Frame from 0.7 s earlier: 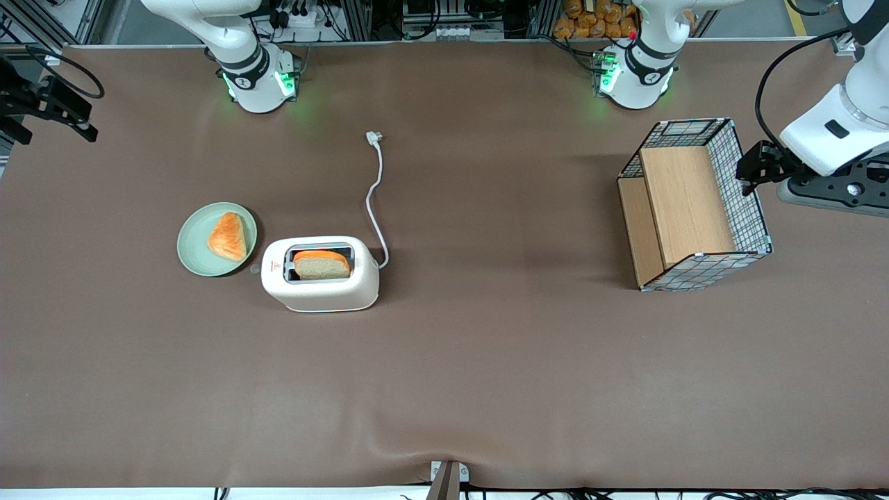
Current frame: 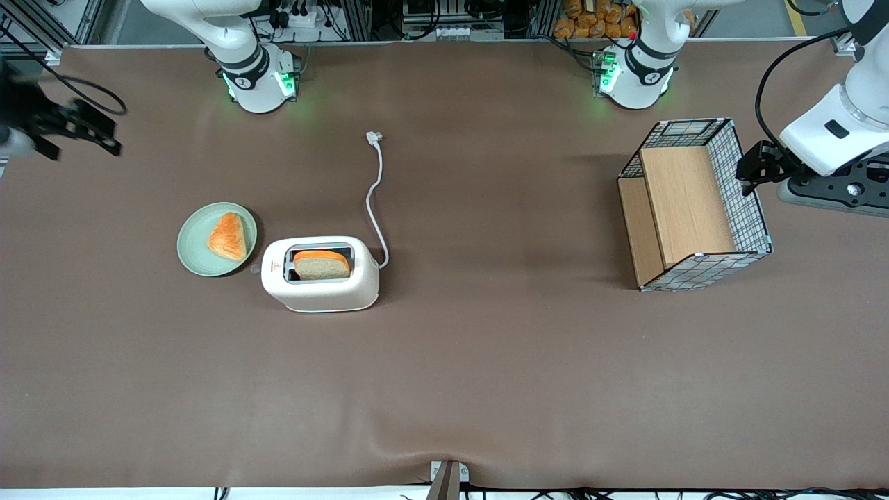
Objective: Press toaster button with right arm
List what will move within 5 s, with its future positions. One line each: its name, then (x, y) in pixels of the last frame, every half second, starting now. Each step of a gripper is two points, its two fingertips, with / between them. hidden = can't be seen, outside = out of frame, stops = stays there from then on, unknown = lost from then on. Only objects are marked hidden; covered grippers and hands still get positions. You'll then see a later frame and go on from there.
gripper: (64, 158)/(120, 153) (157, 218)/(192, 213) (225, 238)/(227, 238) (241, 255)/(241, 254) (252, 264)/(252, 263) (251, 265)/(251, 265) (255, 268)/(255, 268) (257, 270)/(257, 270) (262, 273)/(262, 273) stops

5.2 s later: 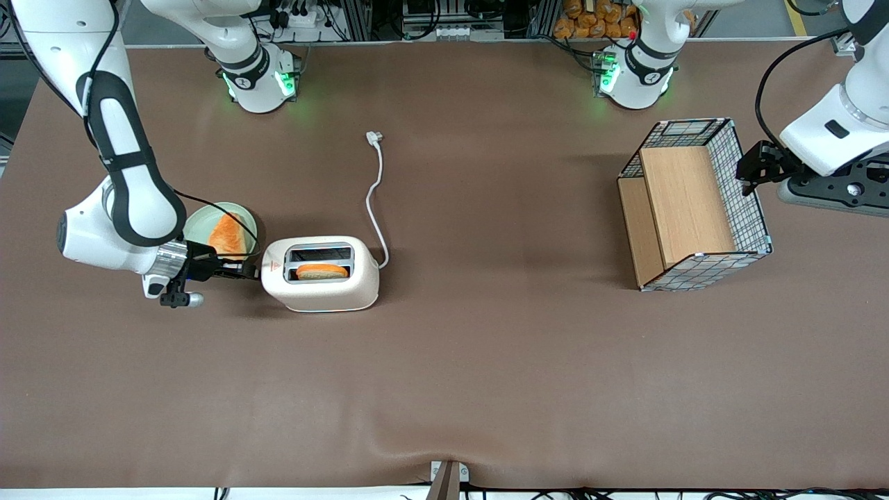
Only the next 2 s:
gripper: (264, 276)/(267, 276) (226, 267)/(238, 265) (151, 227)/(172, 222) (70, 198)/(121, 189) (37, 179)/(93, 171)

